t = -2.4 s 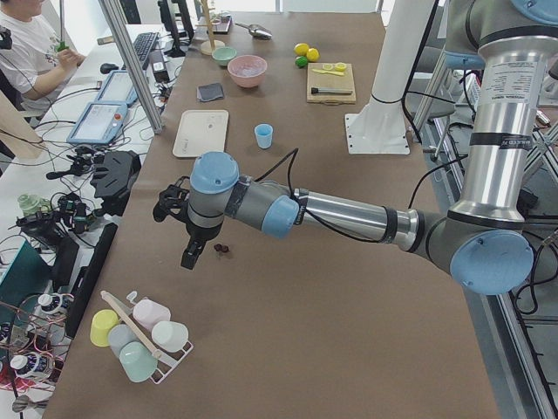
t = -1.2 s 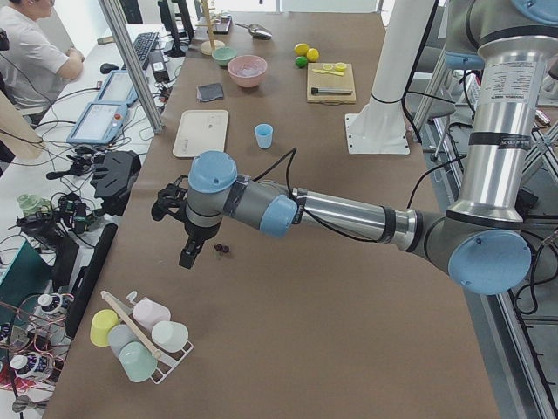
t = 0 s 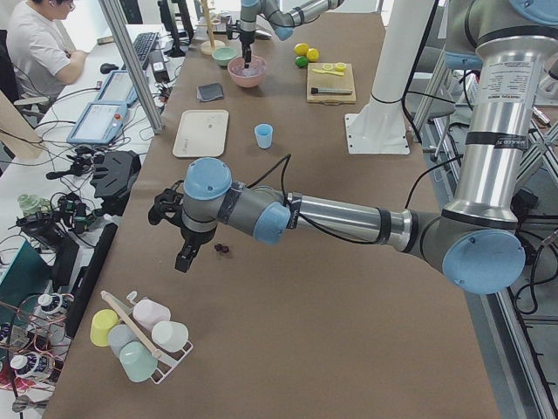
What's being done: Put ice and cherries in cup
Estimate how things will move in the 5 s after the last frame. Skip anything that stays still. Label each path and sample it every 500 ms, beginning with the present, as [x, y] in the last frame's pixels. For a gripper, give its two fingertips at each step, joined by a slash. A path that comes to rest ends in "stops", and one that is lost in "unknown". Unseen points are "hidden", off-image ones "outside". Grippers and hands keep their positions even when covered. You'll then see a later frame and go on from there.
clear ice cube: [249, 72] [249, 72] [249, 72] [249, 71] [249, 70] [251, 75] [252, 82] [254, 94] [257, 117] hidden hidden
robot's left gripper: [183, 267]/[200, 240] [179, 270]/[195, 242] [179, 273]/[196, 245] [180, 275]/[196, 247] [178, 279]/[195, 251] [178, 281]/[195, 253] [177, 276]/[194, 248] [180, 263]/[196, 237] stops
robot's right gripper: [242, 69]/[240, 60] [244, 73]/[242, 64] [245, 73]/[243, 65] [245, 71]/[244, 68] [245, 69]/[244, 66] [243, 62]/[242, 60] [239, 69]/[239, 66] [250, 98]/[251, 95] [250, 119]/[251, 116] [252, 125]/[253, 121] [247, 117]/[249, 108]

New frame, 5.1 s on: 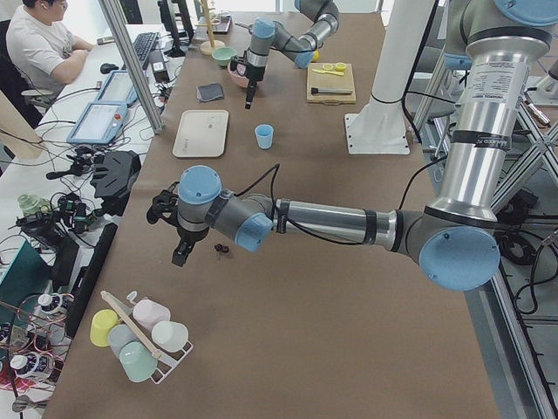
robot's right gripper: [244, 107]/[246, 98] [241, 75]/[238, 65] [242, 68]/[237, 57] [245, 68]/[240, 58] [245, 70]/[239, 60] [244, 71]/[239, 62] [244, 72]/[239, 63] [244, 73]/[240, 65] [244, 73]/[240, 67] [242, 71]/[241, 68] [240, 64]/[239, 61]

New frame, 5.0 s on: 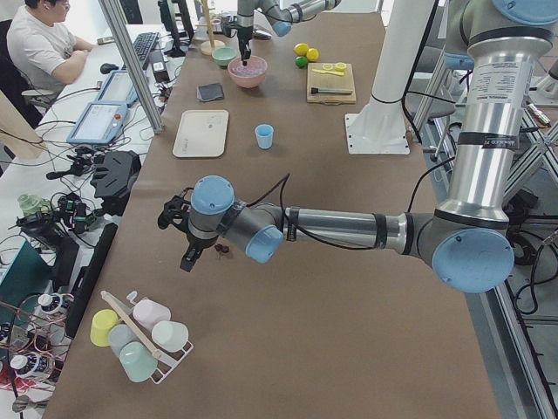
clear ice cube: [243, 65] [247, 87] [256, 107] [262, 123] hidden hidden hidden hidden hidden hidden hidden
robot's left gripper: [189, 265]/[205, 240] [188, 264]/[205, 238] [189, 254]/[206, 231] [189, 253]/[206, 230] [189, 254]/[207, 230] [189, 253]/[207, 230] [191, 254]/[209, 231] [193, 255]/[211, 232] [193, 253]/[212, 230] [194, 256]/[212, 233] [194, 258]/[212, 235]
robot's right gripper: [240, 64]/[239, 61] [245, 86]/[244, 84] [255, 114]/[255, 111] [261, 125]/[260, 121] [261, 126]/[260, 121] [250, 99]/[249, 88] [234, 59]/[236, 47] [226, 54]/[231, 44] [232, 61]/[236, 52] [238, 69]/[240, 60] [238, 70]/[240, 62]

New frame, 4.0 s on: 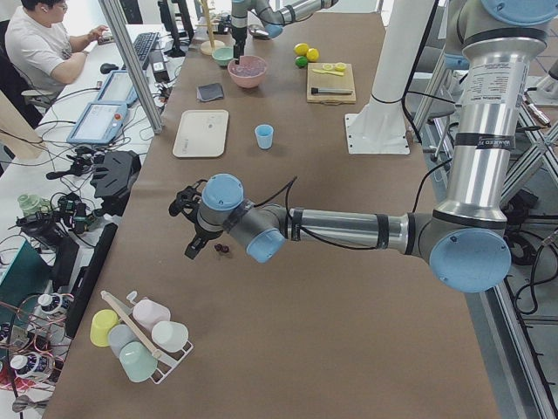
clear ice cube: [240, 71] [240, 71] [240, 71] [240, 71] [239, 70] [239, 70] [241, 79] [243, 91] [246, 103] [253, 120] [259, 127]
robot's left gripper: [193, 253]/[212, 230] [194, 256]/[212, 233] [194, 258]/[212, 235] [193, 258]/[212, 235] [193, 257]/[211, 235] [193, 258]/[211, 236] [194, 257]/[212, 234] [195, 242]/[213, 221] [196, 226]/[214, 208] stops
robot's right gripper: [233, 61]/[237, 53] [238, 69]/[240, 61] [238, 70]/[240, 62] [237, 70]/[239, 64] [237, 70]/[239, 64] [237, 69]/[238, 66] [234, 66]/[235, 63] [234, 73]/[235, 71] [245, 103]/[246, 100] [253, 123]/[253, 120] [261, 129]/[261, 126]

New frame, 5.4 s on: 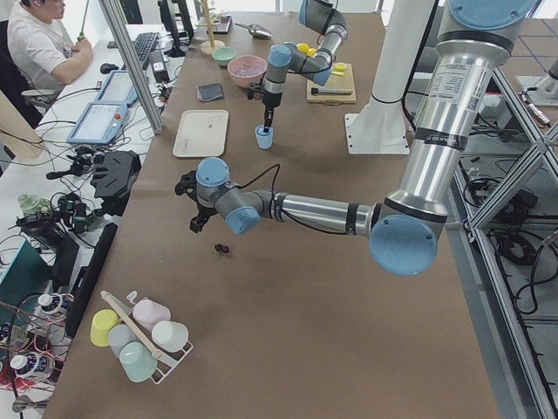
dark red cherries: [221, 249] [221, 249] [221, 249] [221, 249] [221, 246] [220, 221] [219, 196] hidden hidden hidden hidden
robot's left gripper: [199, 229]/[216, 211] [203, 240]/[219, 221] [211, 252]/[226, 233] [217, 257]/[231, 238] [223, 255]/[233, 241] [223, 249]/[226, 245] [218, 206]/[221, 203] [246, 146]/[248, 143] [262, 126]/[264, 123] [270, 124]/[271, 121] [268, 128]/[272, 119]
robot's right gripper: [262, 130]/[262, 127] [253, 121]/[254, 112] [245, 86]/[246, 77] [247, 57]/[246, 49] [250, 52]/[249, 44] [255, 46]/[253, 38] [258, 43]/[255, 36] [259, 38]/[256, 29] [260, 18]/[256, 12] [263, 13]/[258, 7] [263, 12]/[258, 7]

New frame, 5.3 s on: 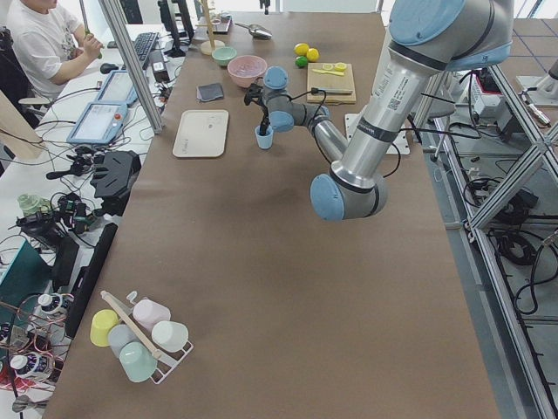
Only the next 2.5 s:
robot's left gripper: [264, 131]/[271, 116] [233, 160]/[242, 141] [201, 220]/[214, 196] [219, 265]/[234, 238] [208, 265]/[224, 239] [198, 262]/[211, 235]

